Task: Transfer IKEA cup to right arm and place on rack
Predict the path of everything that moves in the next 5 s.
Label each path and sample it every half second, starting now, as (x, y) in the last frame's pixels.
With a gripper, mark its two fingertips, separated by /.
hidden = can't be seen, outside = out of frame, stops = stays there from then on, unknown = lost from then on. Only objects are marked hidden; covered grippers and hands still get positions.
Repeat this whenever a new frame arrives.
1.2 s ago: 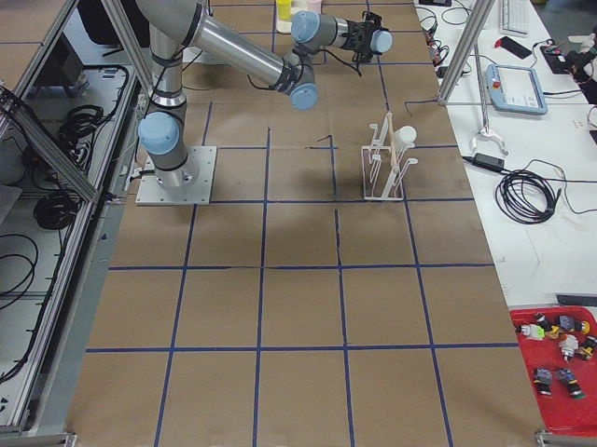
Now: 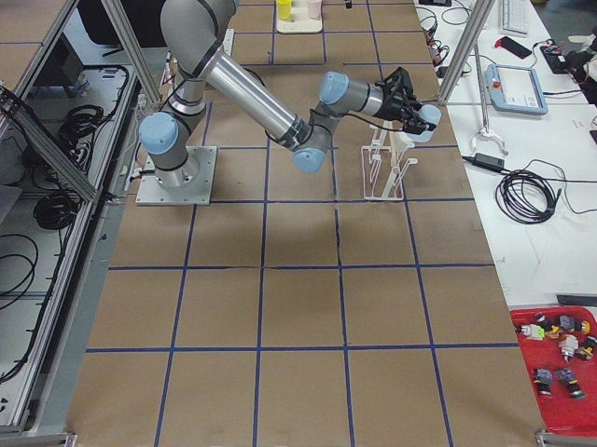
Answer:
light blue cup: (425, 123) (421, 136) (417, 148) (414, 157) (412, 162) (409, 167) stops
robot's left gripper: outside/(352, 10) outside stops
robot's right gripper: (430, 111)/(435, 127) (430, 137)/(435, 152) (425, 141)/(429, 157) (419, 146)/(423, 161) (417, 142)/(422, 163) (421, 109)/(430, 129) (413, 73)/(425, 92) (390, 52)/(400, 71) (351, 43)/(356, 64) (306, 49)/(307, 69) (295, 48)/(295, 68)

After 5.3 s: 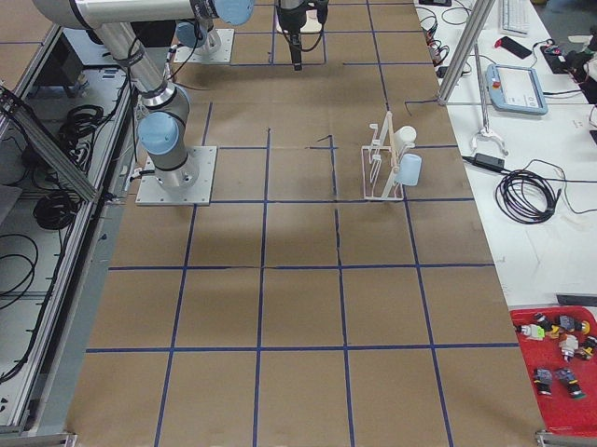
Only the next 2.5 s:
robot's right gripper: (298, 50)/(299, 70) (307, 53)/(309, 73) (317, 52)/(319, 71) stops

